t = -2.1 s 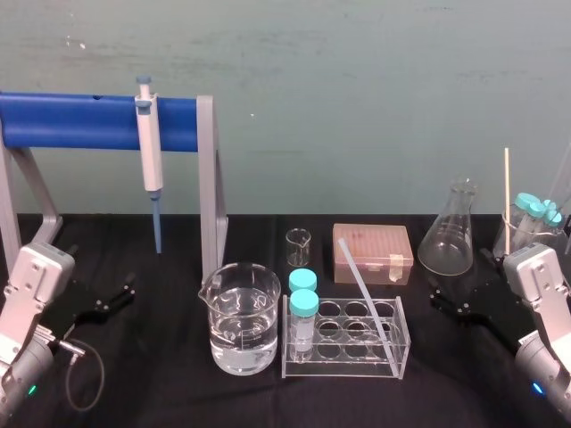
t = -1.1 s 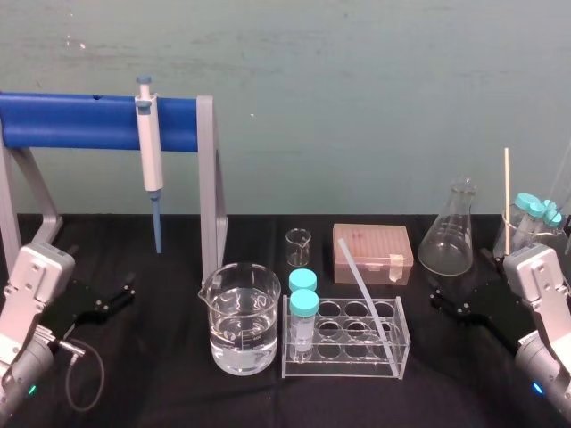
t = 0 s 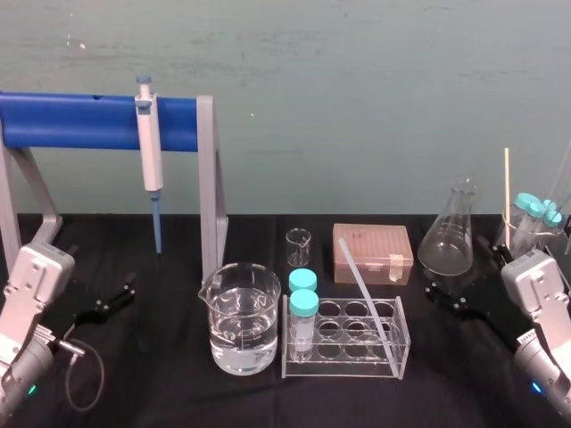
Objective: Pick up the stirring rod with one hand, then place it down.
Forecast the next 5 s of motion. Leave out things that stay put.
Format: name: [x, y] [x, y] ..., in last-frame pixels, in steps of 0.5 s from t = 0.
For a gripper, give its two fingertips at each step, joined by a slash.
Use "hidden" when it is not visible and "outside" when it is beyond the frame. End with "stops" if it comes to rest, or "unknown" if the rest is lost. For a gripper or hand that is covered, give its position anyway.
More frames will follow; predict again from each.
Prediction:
translucent white stirring rod: [369, 307] [369, 307] [369, 307] [369, 307] [369, 307] [369, 307] [369, 307] [369, 307] [370, 306] [370, 298] [371, 285]
robot's right gripper: [423, 266]/[473, 237] [382, 257]/[431, 218] [350, 265]/[392, 225] [340, 263]/[378, 230] [333, 269]/[368, 241] [331, 274]/[363, 249] [330, 275]/[363, 250] [331, 274]/[360, 251] [339, 267]/[353, 257] [348, 265]/[351, 262] [348, 265]/[351, 262]

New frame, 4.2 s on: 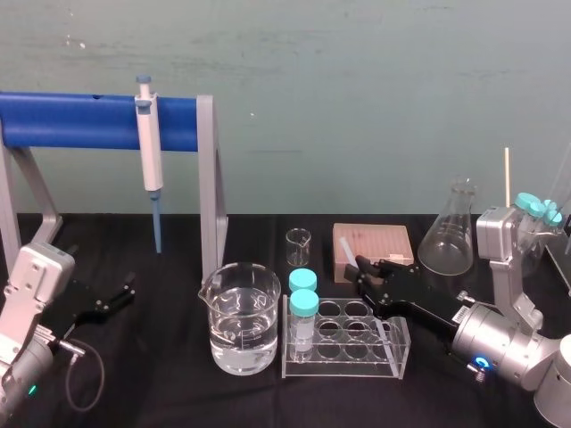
translucent white stirring rod: [370, 306] [371, 293] [371, 280] [371, 267] [393, 229] [409, 226] [411, 228] stops
robot's right gripper: [344, 266]/[352, 260] [348, 265]/[351, 262] [349, 260]/[352, 257] [351, 227]/[354, 224] [377, 189]/[381, 186] [403, 187]/[407, 184] [404, 193]/[408, 190] stops

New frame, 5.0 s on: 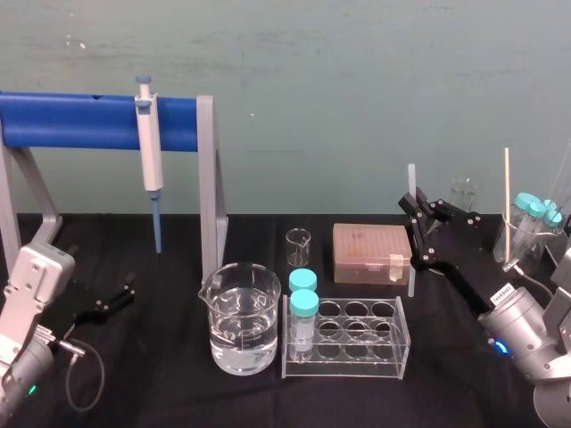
translucent white stirring rod: [411, 230] [411, 230] [411, 230] [411, 230] [411, 230] [409, 233] [399, 244] [392, 255] [389, 261] [386, 268] [383, 276]
robot's right gripper: [404, 192]/[408, 190] [404, 192]/[408, 190] [404, 192]/[408, 190] [404, 192]/[408, 190] [404, 192]/[408, 190] [404, 192]/[408, 190] [389, 207]/[393, 204] [371, 222]/[375, 219] [367, 230]/[370, 227] [372, 233]/[376, 229] [372, 236]/[375, 233]

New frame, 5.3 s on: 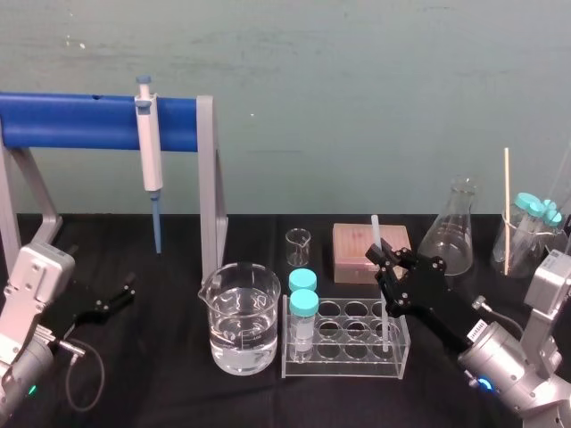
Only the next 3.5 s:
translucent white stirring rod: [381, 284] [377, 298] [377, 303] [372, 304] [368, 309] stops
robot's right gripper: [369, 244]/[373, 242] [363, 259]/[366, 257] [362, 265]/[365, 262] [357, 265]/[367, 257] [347, 271]/[374, 249] [356, 256]/[397, 225] [409, 235]/[458, 218] [423, 261]/[470, 253]

